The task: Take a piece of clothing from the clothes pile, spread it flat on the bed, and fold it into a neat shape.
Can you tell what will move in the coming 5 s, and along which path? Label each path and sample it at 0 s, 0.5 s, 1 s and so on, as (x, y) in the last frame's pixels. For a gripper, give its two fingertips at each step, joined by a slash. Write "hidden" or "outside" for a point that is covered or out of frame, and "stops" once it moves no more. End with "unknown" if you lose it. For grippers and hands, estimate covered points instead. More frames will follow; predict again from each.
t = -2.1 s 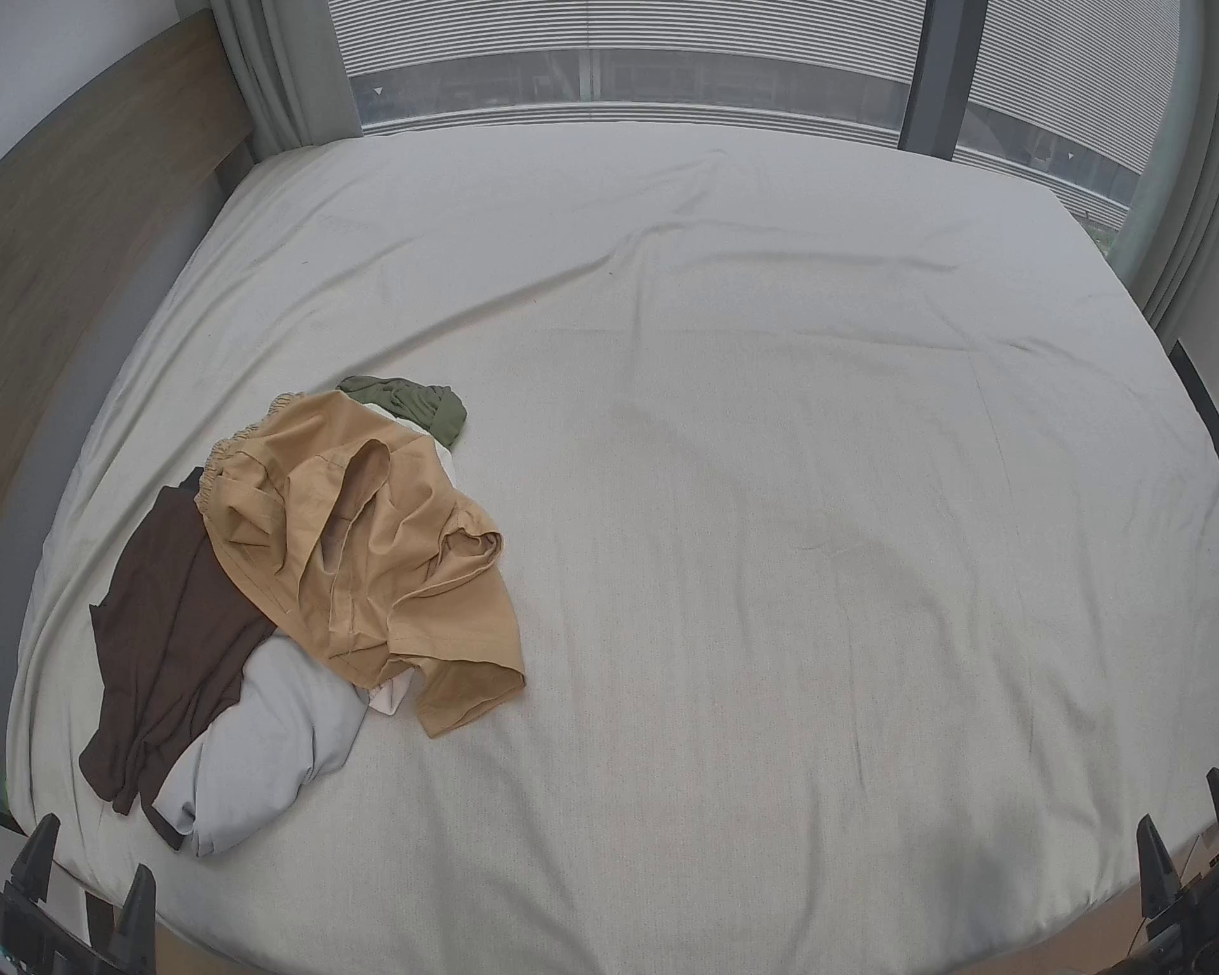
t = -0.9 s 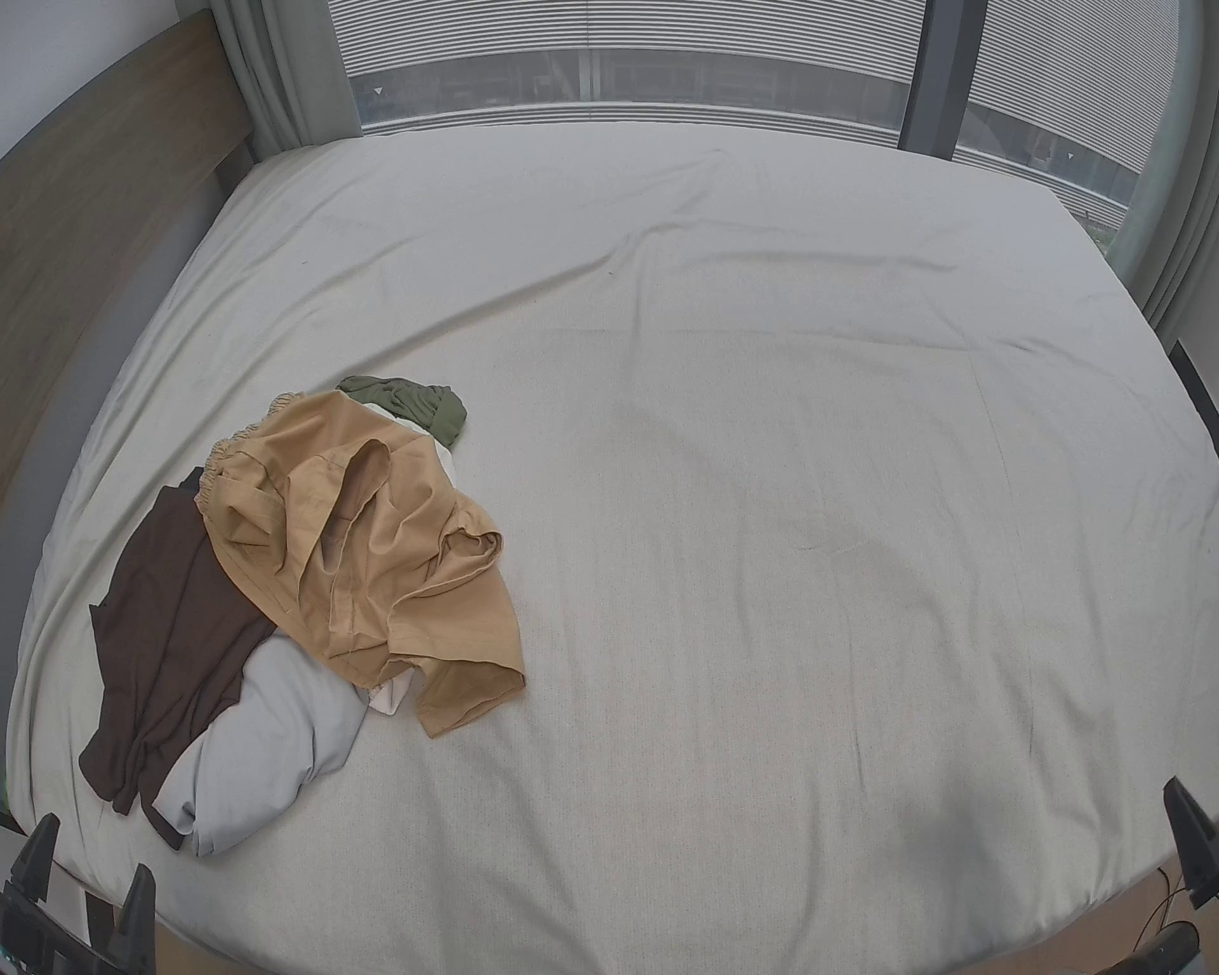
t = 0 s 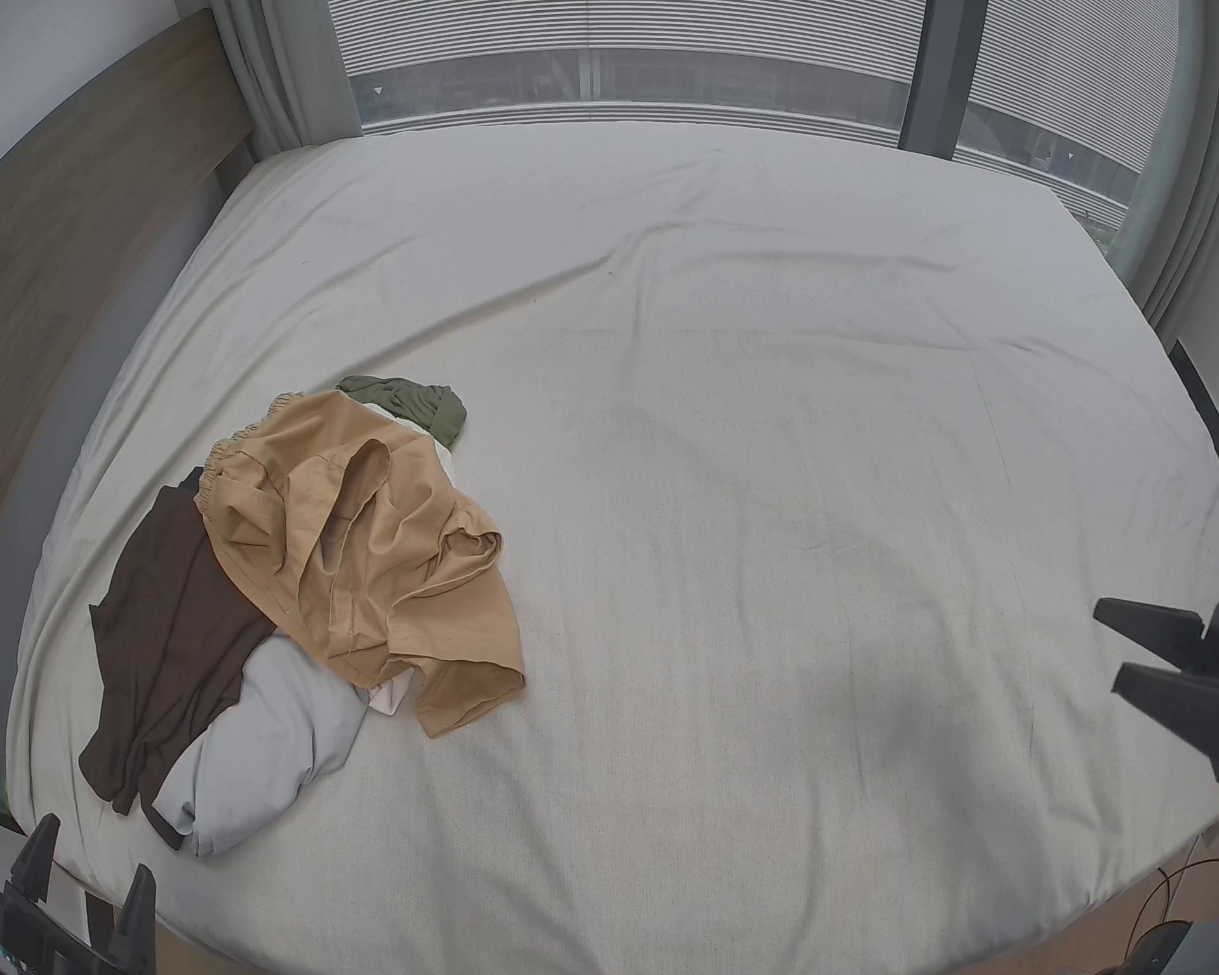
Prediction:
tan drawstring shorts: (366, 552) (366, 552) (366, 552) (366, 552) (366, 552) (366, 552) (366, 552) (366, 554) (372, 566) (386, 593) (412, 631)
robot's right gripper: (1116, 655)/(1094, 593) (887, 604)/(915, 565) (670, 627)/(754, 597) (571, 660)/(662, 635) (503, 664)/(592, 646) (476, 677)/(563, 661) (445, 690)/(530, 673) (476, 671)/(494, 668) (517, 682)/(521, 682) (559, 727)/(564, 726) (594, 793)/(598, 791)

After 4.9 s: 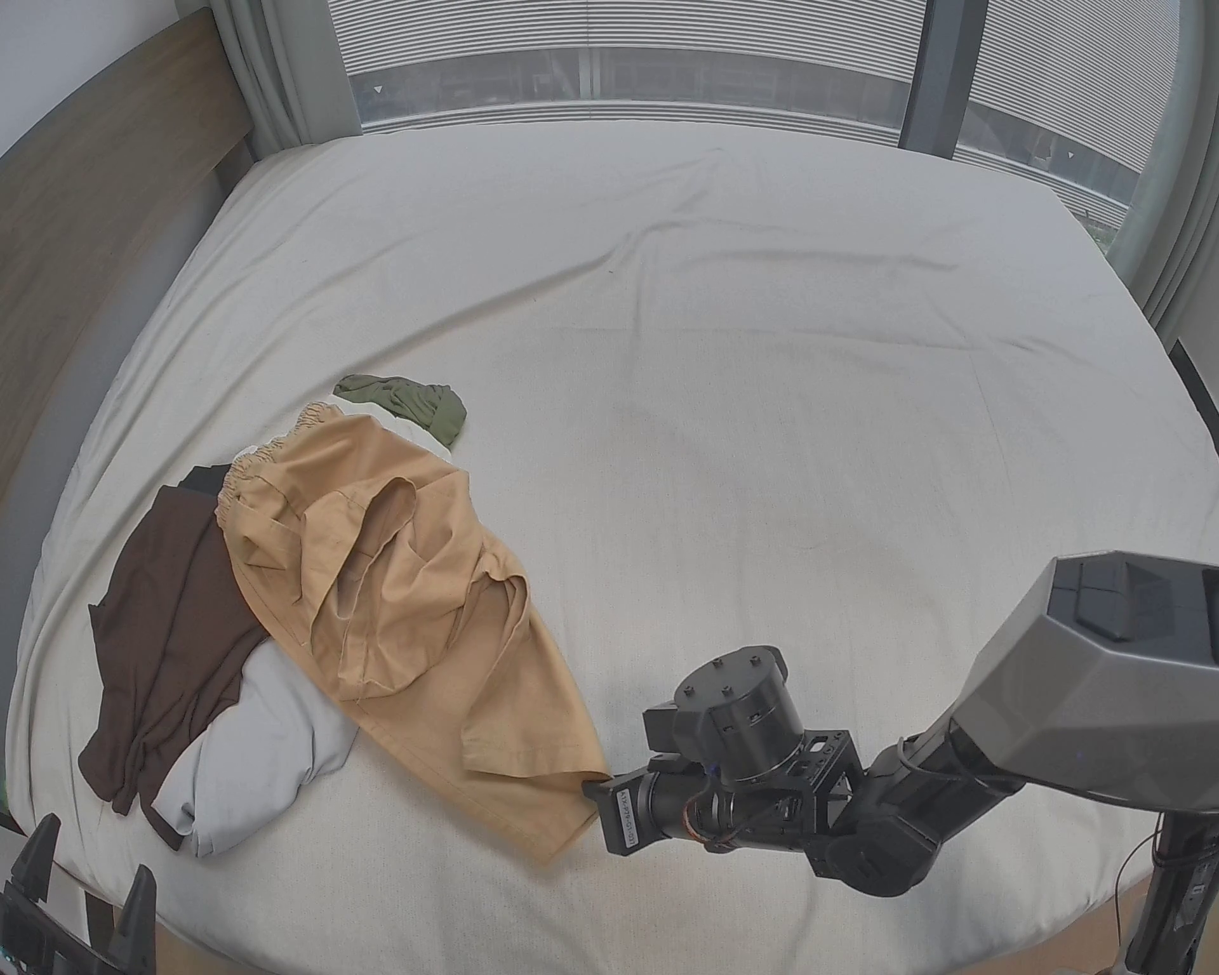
tan drawstring shorts: (406, 627) (438, 649) (513, 681) (568, 695) (616, 702) (659, 706) (694, 711) (707, 714) stops
robot's left gripper: (57, 816)/(143, 867) (57, 816)/(143, 867) (56, 815)/(143, 867) (56, 815)/(143, 867) (56, 815)/(144, 868) (57, 816)/(144, 868) (57, 816)/(143, 867) (57, 816)/(143, 867) (57, 816)/(143, 867) (50, 809)/(135, 861) outside/(13, 733)
robot's right gripper: (588, 785)/(592, 783) (651, 813)/(656, 812) (759, 803)/(763, 801) (829, 789)/(834, 787) (885, 774)/(889, 773) (936, 755)/(939, 755) (969, 732)/(973, 732) (938, 689)/(998, 688) (918, 615)/(990, 606) (843, 625)/(905, 584) (821, 646)/(882, 603)

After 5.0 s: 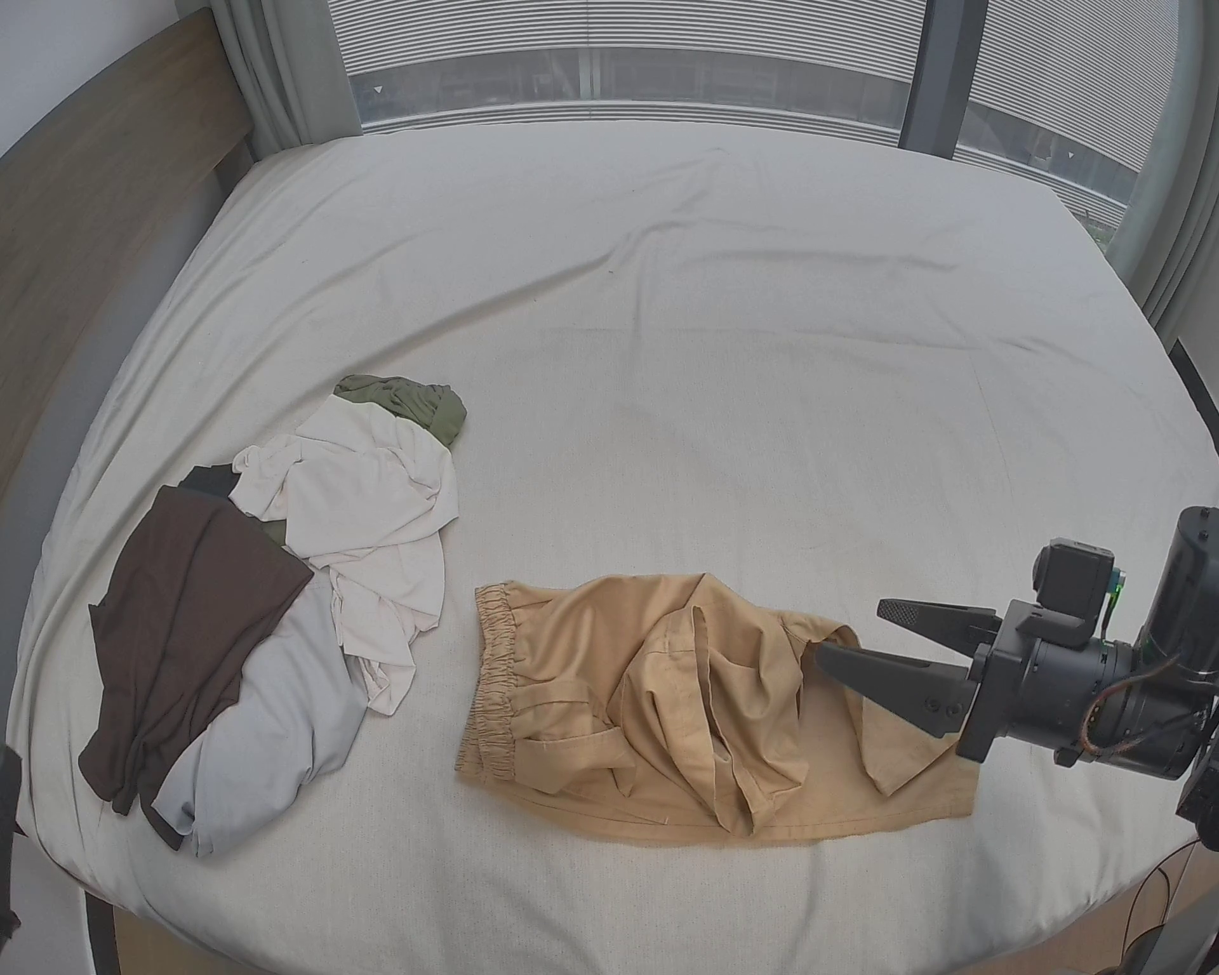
robot's left gripper: outside/(13, 733) (190, 522)/(217, 584) (319, 641)/(370, 691) (384, 678)/(437, 726) (447, 742)/(509, 783) (467, 737)/(528, 771) (489, 724)/(550, 754) (526, 722)/(586, 739) (548, 713)/(608, 729) (564, 710)/(570, 711) (525, 669)/(528, 669)
robot's right gripper: (821, 646)/(882, 603) (783, 668)/(847, 625) (750, 690)/(818, 650) (743, 706)/(810, 666) (736, 711)/(804, 673) (750, 683)/(815, 650) (751, 677)/(815, 645) (752, 674)/(817, 642) (751, 673)/(816, 641) (748, 676)/(813, 644) (696, 641)/(763, 619)

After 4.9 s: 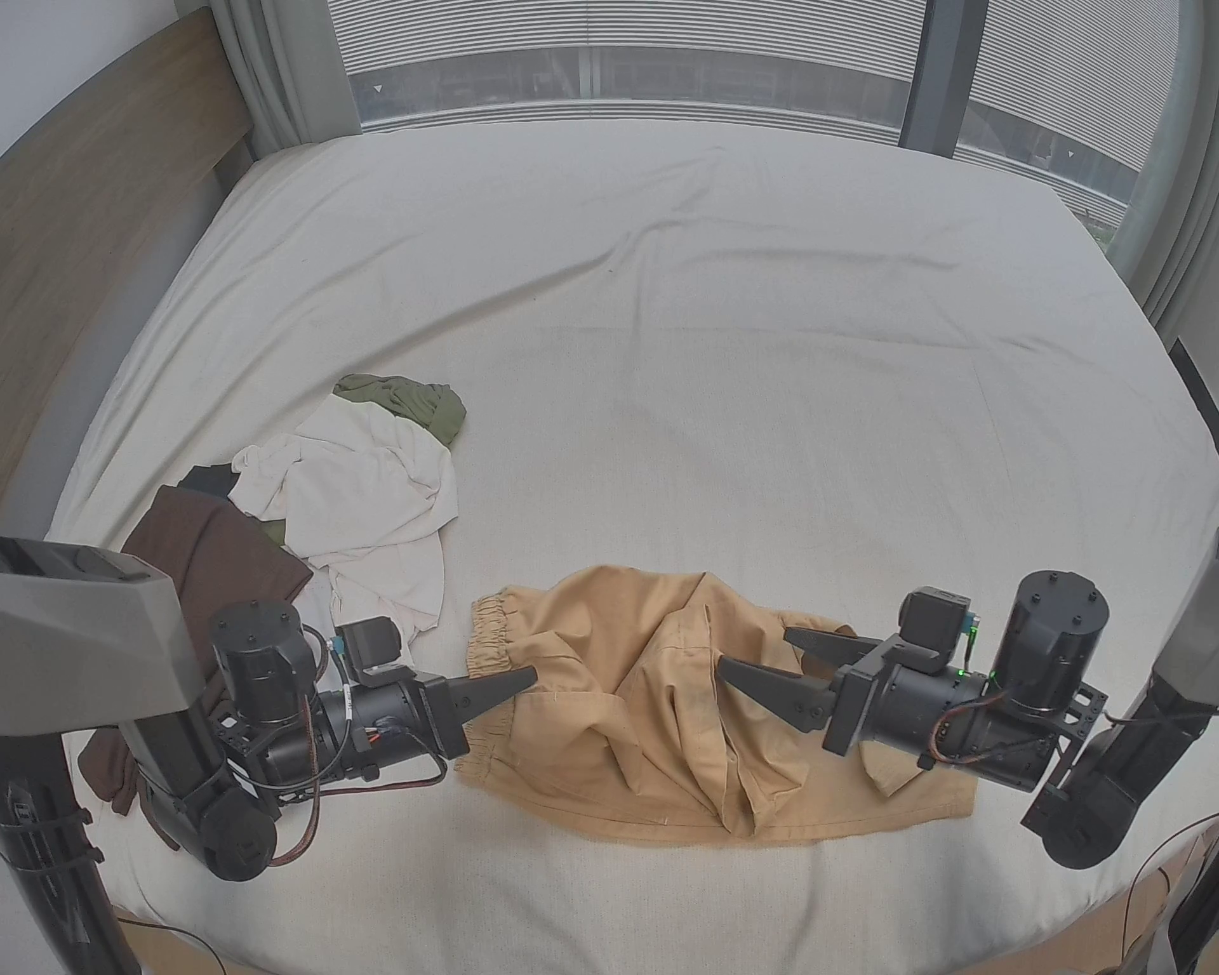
tan drawstring shorts: (705, 710) (705, 710) (705, 710) (705, 710) (705, 710) (706, 708) (709, 702) (712, 695) (715, 681) (721, 667) (725, 654)
robot's left gripper: (528, 671)/(531, 671) (520, 675)/(523, 675) (519, 676)/(522, 677) (519, 675)/(522, 676) (519, 674)/(523, 675) (521, 676)/(525, 677) (519, 646)/(523, 647) (513, 604)/(516, 604) (499, 553)/(503, 552) (486, 530)/(489, 530) (469, 507)/(472, 506)
robot's right gripper: (716, 653)/(783, 626) (649, 645)/(720, 631) (627, 669)/(699, 652) (595, 680)/(667, 658) (576, 673)/(647, 653) (613, 644)/(617, 644) (712, 600)/(715, 599) (811, 538)/(813, 538) (868, 498)/(870, 499) (914, 463)/(916, 463) (942, 442)/(944, 443)

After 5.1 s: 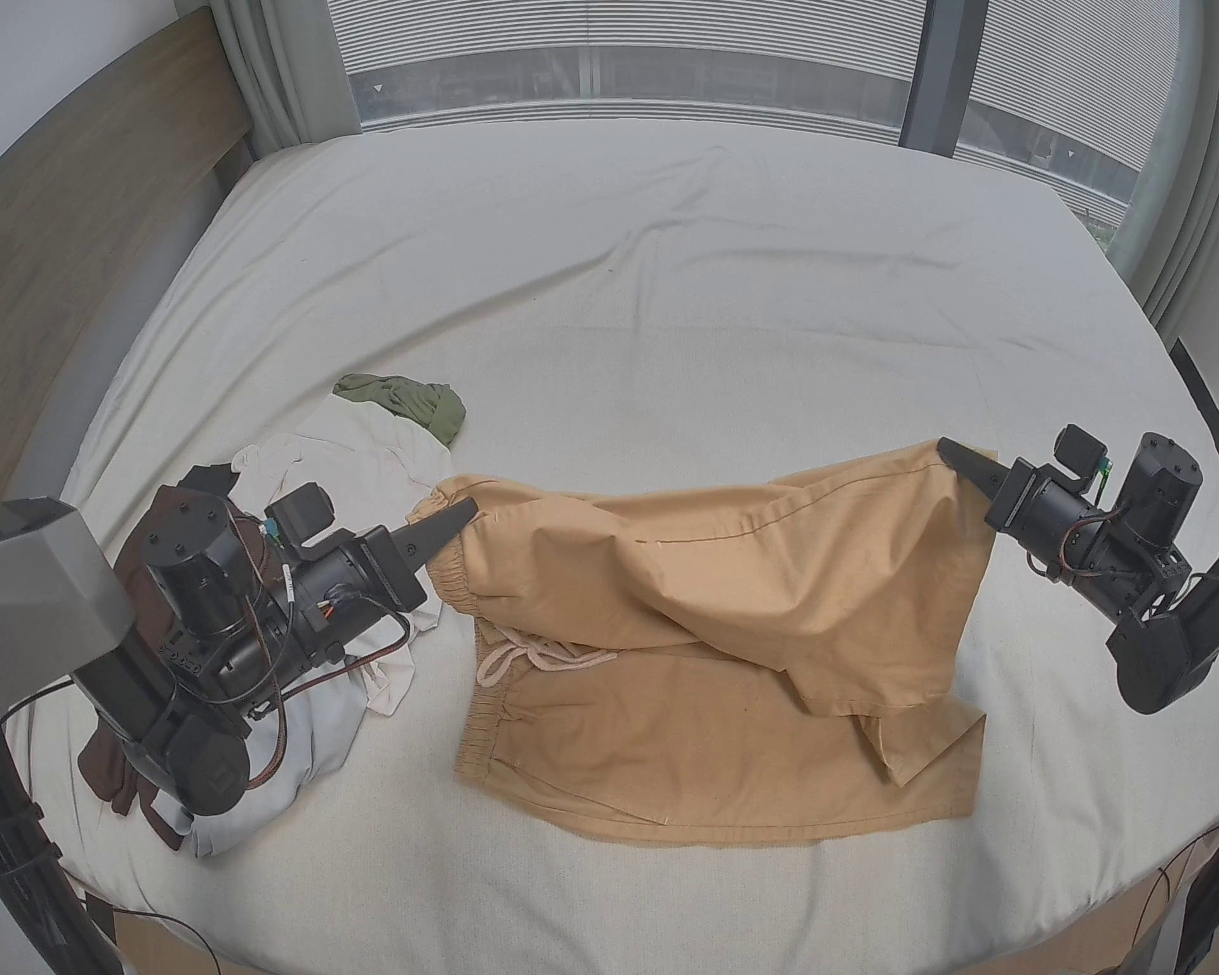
tan drawstring shorts: (726, 651) (731, 632) (736, 623) (741, 615) (740, 611) (736, 605) (734, 597) (728, 596) (722, 604) (717, 611) (712, 617)
robot's left gripper: (467, 505)/(471, 504) (469, 511)/(472, 511) (472, 504)/(476, 503) (471, 503)/(474, 502) (469, 489)/(472, 489) (459, 466)/(463, 465) (463, 449)/(466, 447) (468, 438)/(471, 436) (453, 439)/(456, 437) (426, 453)/(482, 418) (415, 494)/(472, 466)
robot's right gripper: (948, 438)/(950, 439) (973, 410)/(975, 412) (994, 385)/(996, 386) (1012, 377)/(1014, 379) (1010, 383)/(1012, 385) (978, 380)/(979, 381) (959, 346)/(960, 347) (934, 348)/(936, 350) (909, 357)/(911, 358) (900, 352)/(937, 380) (916, 474)/(959, 495)

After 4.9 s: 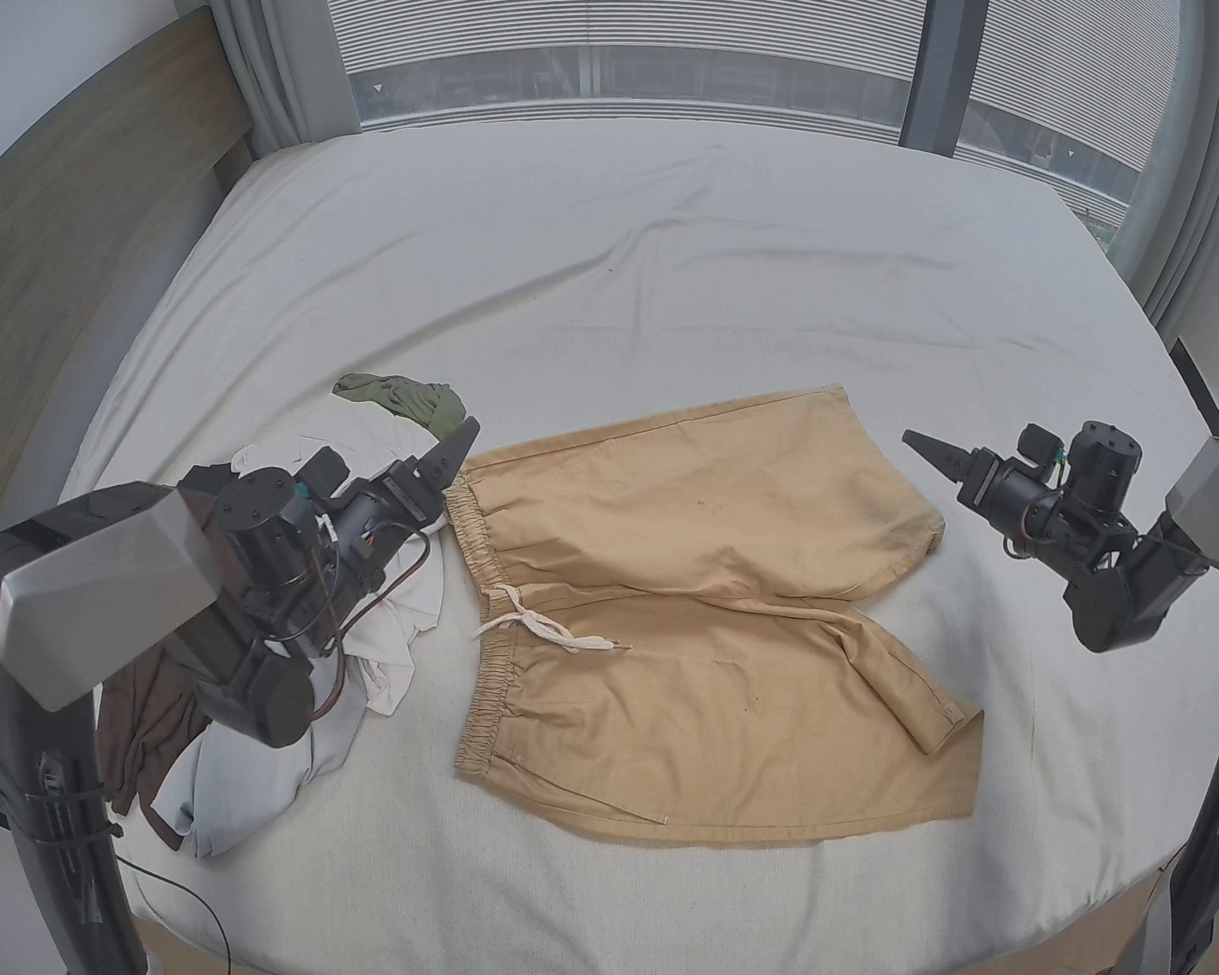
robot's left gripper: (413, 469)/(470, 436) (414, 591)/(475, 602) (431, 637)/(495, 662) (435, 641)/(499, 666) (436, 640)/(500, 666) (437, 640)/(502, 666) (440, 642)/(505, 668) (441, 642)/(506, 669) (444, 643)/(509, 670) (446, 647)/(511, 674) (448, 664)/(513, 690)
robot's right gripper: (910, 446)/(951, 471) (917, 581)/(968, 582) (929, 665)/(982, 662) (917, 695)/(971, 694) (912, 696)/(965, 695) (902, 699)/(957, 694) (902, 708)/(957, 704) (897, 715)/(952, 711) (931, 698)/(934, 698) (955, 616)/(958, 617) (961, 580)/(964, 581)

